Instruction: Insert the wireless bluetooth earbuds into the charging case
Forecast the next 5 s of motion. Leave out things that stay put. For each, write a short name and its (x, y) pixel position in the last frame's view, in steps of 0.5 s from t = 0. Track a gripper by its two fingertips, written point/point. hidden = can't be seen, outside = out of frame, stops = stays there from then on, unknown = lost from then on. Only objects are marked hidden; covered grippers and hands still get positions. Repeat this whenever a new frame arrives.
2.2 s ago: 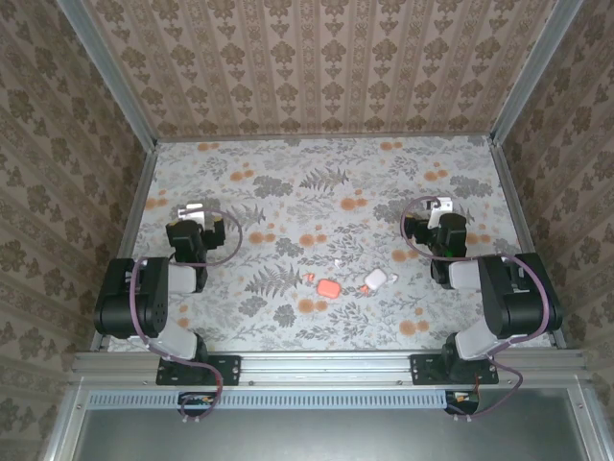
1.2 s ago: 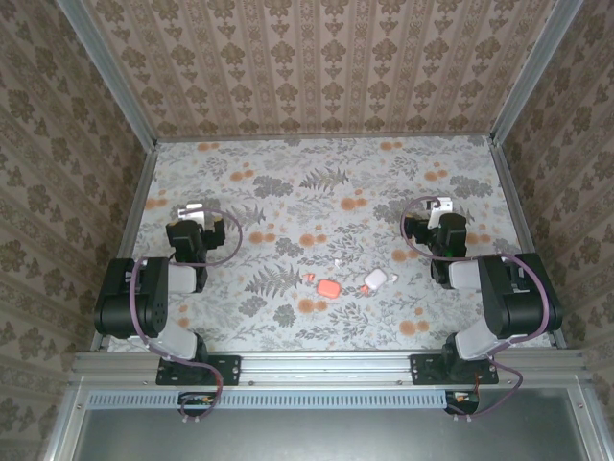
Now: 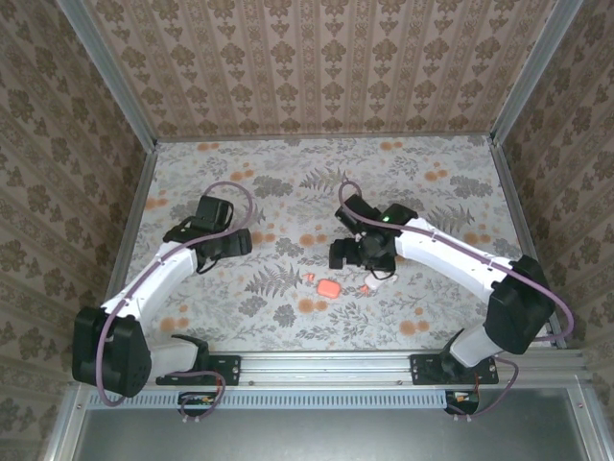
orange charging case: (328, 288) (328, 288) (328, 288) (326, 289) (327, 290) hidden hidden (302, 228) (297, 231) (302, 236) (307, 240)
robot's left gripper: (214, 246)/(243, 242) (215, 254)/(244, 250) (215, 259)/(244, 255) (215, 264)/(244, 259) (215, 264)/(243, 260) (235, 257)/(258, 257) (271, 241)/(287, 257) (290, 236)/(303, 254) (296, 230)/(305, 240) (297, 230)/(302, 236) (306, 239)/(308, 245)
robot's right gripper: (339, 263)/(375, 266) (329, 276)/(362, 280) (320, 284)/(351, 288) (312, 286)/(339, 289) (317, 290)/(338, 291) (317, 273)/(336, 275) (315, 228)/(328, 231) (297, 231)/(307, 232) (293, 234)/(303, 236) (303, 231)/(319, 226) (323, 250)/(327, 228)

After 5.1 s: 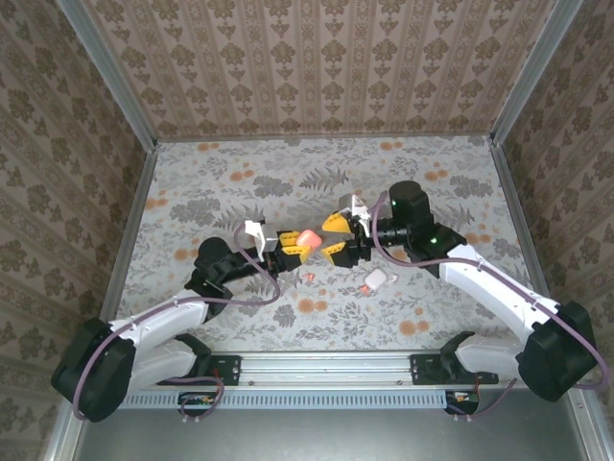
orange charging case: (308, 241) (310, 245) (316, 248) (317, 254) (312, 260) (308, 261) (307, 261) (310, 258) (306, 249) (282, 238) (253, 226)
robot's left gripper: (307, 241)/(309, 247) (310, 245)/(311, 252) (308, 238)/(312, 258) (303, 247)/(307, 268) (305, 255)/(308, 273) (307, 258)/(308, 270) (307, 261)/(308, 268) (307, 260)/(308, 267) (303, 256)/(305, 261) (282, 236)/(286, 239) (250, 229)/(255, 230)
robot's right gripper: (321, 251)/(323, 229) (318, 253)/(316, 241) (321, 249)/(320, 245) (327, 257)/(327, 252) (320, 262)/(319, 257) (317, 262)/(316, 257) (315, 265)/(313, 248) (317, 246)/(318, 228) (318, 234)/(323, 216) (321, 223)/(336, 220) (312, 255)/(329, 262)

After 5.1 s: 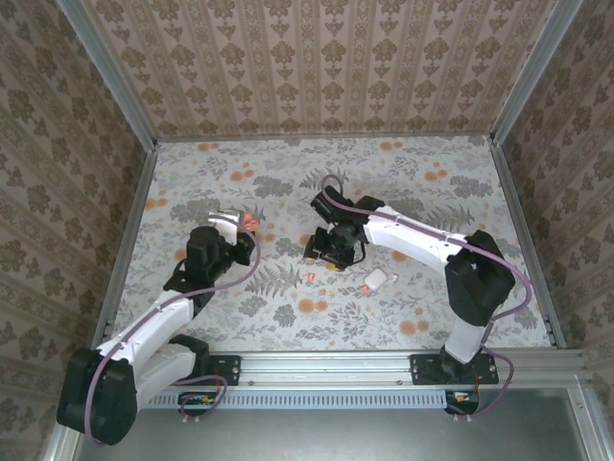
orange charging case: (248, 224) (239, 226) (236, 227) (236, 228) (236, 228) (236, 228) (236, 228) (238, 229) (251, 232) (276, 238) (293, 239)
robot's left gripper: (247, 229)/(252, 230) (237, 231)/(242, 232) (235, 233)/(240, 234) (234, 233)/(239, 234) (235, 233)/(240, 234) (235, 233)/(240, 234) (235, 234)/(240, 235) (236, 236)/(241, 237) (251, 237)/(256, 239) (280, 245)/(284, 248) (291, 243)/(294, 247)
robot's right gripper: (311, 259)/(327, 266) (305, 271)/(320, 277) (299, 268)/(311, 273) (292, 265)/(304, 270) (306, 268)/(320, 272) (304, 275)/(317, 278) (305, 279)/(316, 282) (305, 279)/(313, 280) (307, 276)/(315, 277) (315, 250)/(323, 251) (317, 230)/(323, 230)

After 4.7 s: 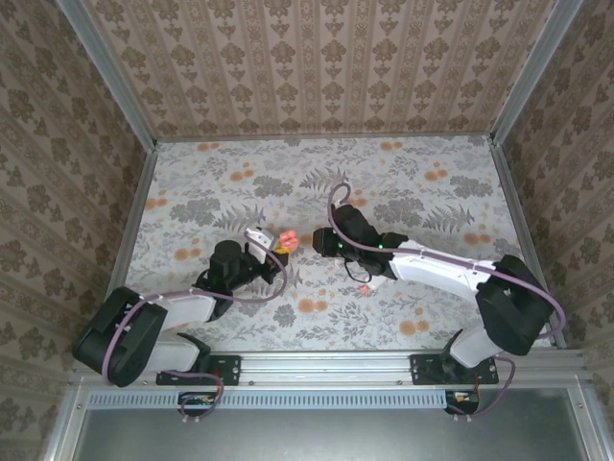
orange charging case: (288, 241) (298, 237) stops
robot's left gripper: (286, 246)/(289, 249) (296, 243)/(299, 247) (299, 243)/(302, 248) (299, 239)/(302, 244) (299, 238)/(302, 242) (299, 238)/(302, 242) (298, 238)/(301, 243) (298, 239)/(301, 243) (298, 237)/(301, 241) (300, 239)/(303, 244) (296, 244)/(299, 249)
robot's right gripper: (317, 238)/(324, 238) (314, 223)/(320, 222) (304, 226)/(311, 225) (297, 235)/(304, 234) (296, 235)/(302, 233) (295, 235)/(302, 234) (295, 236)/(303, 234) (295, 237)/(305, 235) (299, 234)/(312, 232) (313, 231)/(326, 224) (331, 237)/(344, 231)

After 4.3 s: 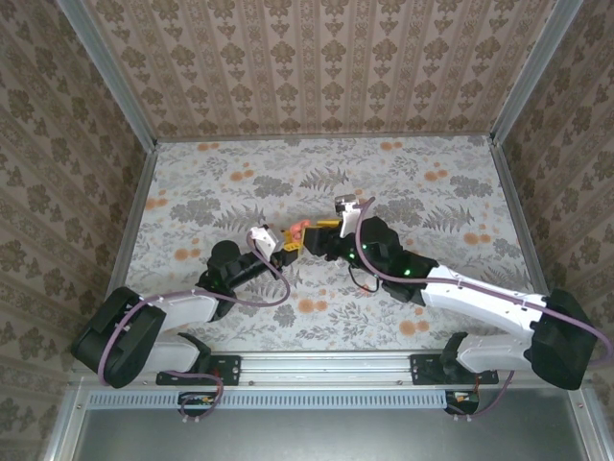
orange charging case: (299, 231) (297, 235) (296, 238) (293, 241) (291, 239) (288, 238) stops
orange earbud one: (297, 235) (296, 239) (294, 243) (292, 245) (290, 244) stops
robot's left gripper: (298, 237)/(302, 242) (299, 241)/(301, 246) (295, 247)/(298, 252) (289, 245)/(293, 250) (288, 244)/(291, 249) (285, 243)/(288, 248) stops
robot's right gripper: (304, 228)/(318, 224) (327, 229)/(340, 223) (337, 253)/(351, 249) (352, 287)/(369, 286) (352, 293)/(370, 293) (353, 288)/(371, 289) (356, 277)/(373, 276) (356, 288)/(371, 285) (356, 292)/(369, 288) stops

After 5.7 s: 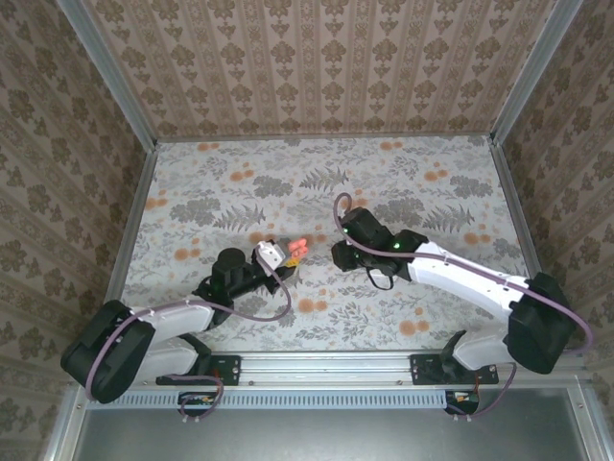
orange charging case: (296, 249) (303, 244) (304, 242) (304, 241) stops
orange earbud one: (296, 253) (301, 248) (302, 246) stops
robot's left gripper: (294, 254)/(297, 259) (302, 250)/(305, 254) (303, 248)/(306, 252) (303, 247)/(306, 252) (303, 247)/(306, 251) stops
robot's right gripper: (337, 254)/(343, 252) (321, 238)/(327, 235) (315, 239)/(321, 236) (312, 238)/(318, 235) (311, 238)/(317, 235) (308, 240)/(316, 236) (305, 240)/(316, 234) (307, 235)/(319, 230) (321, 232)/(333, 227) (338, 234)/(355, 227) (345, 253)/(363, 225)

